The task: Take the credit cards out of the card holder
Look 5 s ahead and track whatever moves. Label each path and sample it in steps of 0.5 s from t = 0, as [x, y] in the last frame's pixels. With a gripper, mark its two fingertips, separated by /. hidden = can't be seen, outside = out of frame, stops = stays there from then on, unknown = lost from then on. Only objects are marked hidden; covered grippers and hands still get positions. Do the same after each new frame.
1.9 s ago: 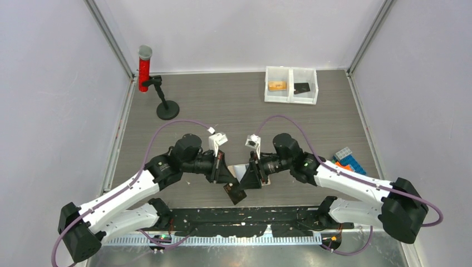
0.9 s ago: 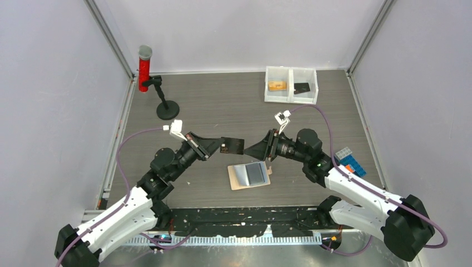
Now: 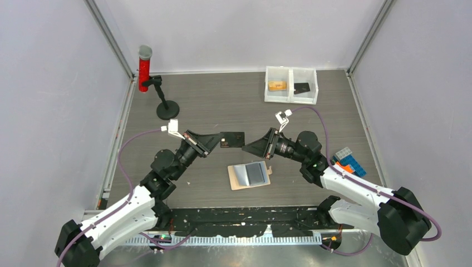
first black credit card: [232, 139] [234, 135] [264, 102] [279, 95] [293, 89] [302, 85] [302, 86] [302, 87] [302, 87] hidden [302, 87]
robot's left gripper: [221, 133]/[222, 133] [217, 137]/[221, 134] [204, 148]/[218, 144] [192, 150]/[211, 151] [188, 153]/[208, 156] [186, 150]/[207, 154] [188, 148]/[210, 152] [189, 147]/[210, 151] [188, 149]/[209, 153] [192, 155]/[213, 159] [223, 164]/[236, 165]
robot's right gripper: [243, 148]/[244, 147] [245, 143]/[245, 143] [272, 109]/[272, 109] [306, 81]/[306, 81] [309, 82]/[309, 82] [304, 87]/[304, 87] [304, 86]/[305, 86] [306, 84]/[308, 85] [305, 82]/[308, 83] [286, 101]/[291, 102] [270, 155]/[275, 155]

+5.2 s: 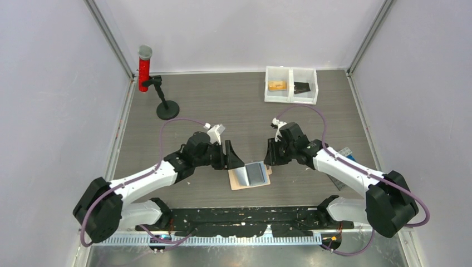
robot's left gripper: [235, 164]/[243, 164] [241, 169]/[245, 168] [244, 170]/[247, 170] [244, 171]/[247, 170] [245, 172]/[248, 171] [245, 173]/[248, 172] [246, 175]/[249, 174] [245, 172]/[248, 171] [244, 176]/[245, 176] stops
robot's right gripper: [265, 162]/[270, 161] [259, 164]/[264, 163] [257, 167]/[262, 167] [257, 172]/[262, 171] [258, 172]/[260, 171] [257, 173]/[259, 173] [253, 174]/[255, 174] [258, 173]/[262, 172] [258, 174]/[262, 174] [257, 174]/[261, 173] [253, 173]/[256, 173]

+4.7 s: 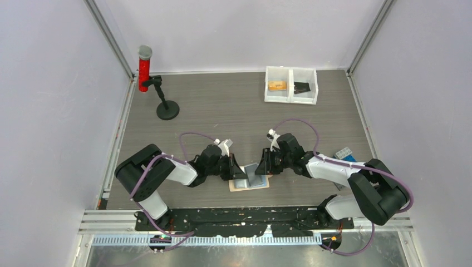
second black credit card: [253, 175] [253, 174] [250, 175] [247, 176] [242, 178] stops
robot's left gripper: [246, 176]/[247, 176] [247, 176]/[248, 176] [241, 171]/[243, 170] [234, 169]/[237, 169] [233, 170]/[237, 170] [236, 170]/[239, 170] [235, 175]/[237, 175] stops
robot's right gripper: [255, 173]/[259, 172] [252, 173]/[255, 172] [251, 172]/[255, 172] [245, 172]/[249, 172] stops

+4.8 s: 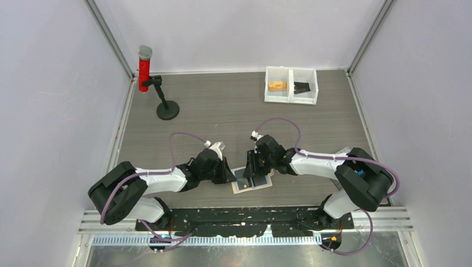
second black credit card: [243, 178] [242, 178] [243, 178] [245, 177] [247, 175] [248, 175] [249, 176] [249, 177] [249, 177] [249, 176] [253, 165]
robot's left gripper: [235, 178]/[235, 178] [234, 178]/[235, 178] [234, 179]/[235, 179] [234, 179]/[235, 178] [234, 179]/[235, 179] [233, 179]/[235, 179] [237, 174]/[240, 174] [239, 177]/[241, 177] [241, 176]/[243, 176] [241, 176]/[243, 176] [242, 168]/[249, 167]
robot's right gripper: [245, 175]/[250, 174] [247, 175]/[247, 174] [248, 173]/[249, 173] [250, 173]/[250, 173] [252, 170]/[252, 170] [252, 171]/[253, 171] [253, 171]/[254, 171] [253, 173]/[254, 173] [251, 173]/[253, 173] [253, 174]/[253, 174] [258, 163]/[258, 163]

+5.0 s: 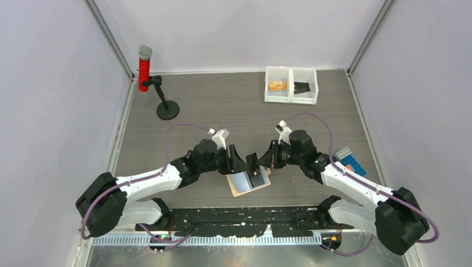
second black credit card: [253, 164] [249, 169] [245, 174] [243, 180] [242, 182] [242, 185] [252, 151] [277, 105] [303, 82] [306, 79] [301, 81]
robot's left gripper: [242, 168]/[249, 167] [244, 165]/[250, 164] [246, 170]/[246, 170] [240, 185]/[241, 185] [241, 189]/[241, 189] [240, 189]/[241, 189] [221, 170]/[236, 179] [198, 162]/[218, 171] [188, 159]/[209, 169] [185, 156]/[206, 167] [183, 156]/[205, 166]
robot's right gripper: [258, 163]/[258, 163] [254, 158]/[255, 158] [255, 164]/[258, 162] [253, 166]/[256, 162] [249, 173]/[250, 170] [248, 177]/[248, 176] [256, 150]/[256, 150] [283, 102]/[283, 102] [310, 75]/[310, 75] [308, 76]/[309, 76] [302, 80]/[303, 80]

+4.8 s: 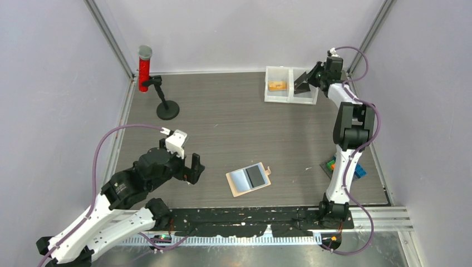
robot's left gripper: [184, 156]/[205, 166] [183, 155]/[204, 165] [183, 154]/[204, 164] [192, 159]/[213, 167] [198, 165]/[217, 170] [217, 171]/[232, 172] [230, 173]/[241, 172] [239, 174]/[246, 174] [242, 175]/[247, 175] stops
robot's right gripper: [304, 78]/[305, 78] [302, 78]/[303, 78] [302, 78]/[303, 79] [304, 74]/[310, 77] [284, 97]/[290, 99] [265, 158]/[271, 158] [256, 169]/[261, 167] [258, 174]/[262, 173] [260, 176]/[261, 176] stops

